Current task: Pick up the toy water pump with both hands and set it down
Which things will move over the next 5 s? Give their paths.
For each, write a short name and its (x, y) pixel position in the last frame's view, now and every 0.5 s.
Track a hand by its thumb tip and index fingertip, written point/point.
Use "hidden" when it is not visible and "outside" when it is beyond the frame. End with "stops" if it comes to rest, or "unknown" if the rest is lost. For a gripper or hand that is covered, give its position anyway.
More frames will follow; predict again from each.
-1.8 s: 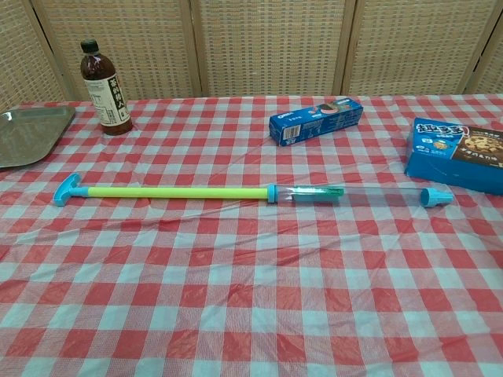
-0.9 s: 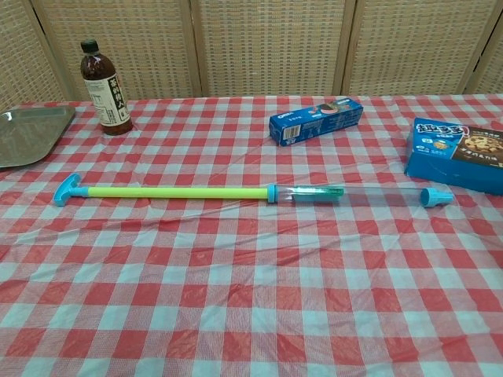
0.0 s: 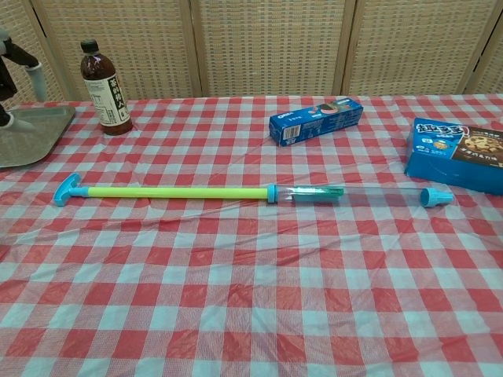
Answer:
green and blue toy water pump: (255, 194) (255, 194) (255, 194) (255, 194) (255, 194) (256, 194) (258, 192) (261, 175) (274, 140) (277, 141) (267, 148)
left robot hand: (34, 129)/(42, 100) (85, 159)/(94, 136) (98, 180)/(105, 163) (107, 191)/(113, 178) (109, 197)/(115, 185) (110, 199)/(117, 188) (112, 190)/(119, 181) (111, 167)/(116, 156) (107, 137)/(113, 124) (97, 116)/(104, 103) (88, 110)/(94, 97)
right robot hand: outside outside outside outside outside outside outside outside outside (501, 106)/(483, 61) (501, 118)/(481, 84)

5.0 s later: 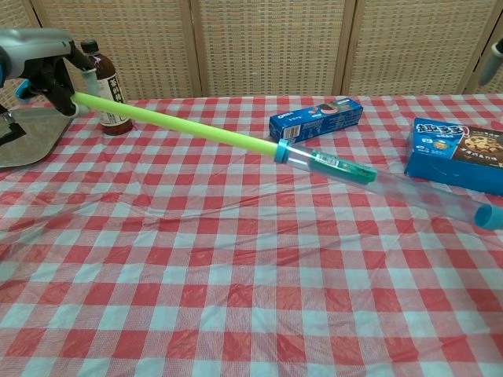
green and blue toy water pump: (267, 148) (277, 125) (286, 113) (291, 111) (290, 111) (285, 109) (283, 104) (281, 112) (287, 120) (292, 125) (293, 126)
left robot hand: (88, 110)/(94, 97) (97, 103)/(101, 90) (103, 98)/(106, 84) (106, 98)/(108, 83) (105, 98)/(108, 83) (101, 97)/(104, 82) (100, 102)/(103, 88) (117, 116)/(120, 101) (145, 126)/(149, 111) (167, 131)/(169, 116) (183, 131)/(186, 117)
right robot hand: (501, 118)/(481, 84) (501, 130)/(483, 101) (493, 147)/(482, 115) (486, 158)/(487, 126) (483, 158)/(480, 131) (478, 161)/(475, 137) (476, 142)/(474, 119) (446, 137)/(442, 113) (423, 145)/(418, 120) (408, 145)/(405, 122) (394, 149)/(391, 124)

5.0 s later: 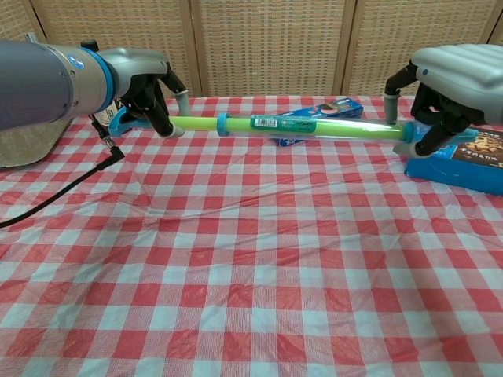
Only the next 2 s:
green and blue toy water pump: (293, 126) (293, 130) (295, 130) (295, 184) (295, 203)
left robot hand: (183, 131)/(186, 117) (193, 137)/(195, 122) (200, 135)/(203, 120) (201, 131)/(211, 99) (185, 123)/(195, 73)
right robot hand: (394, 149)/(391, 124) (387, 154)/(384, 129) (386, 155)/(383, 129) (411, 169)/(381, 96) (442, 175)/(409, 82)

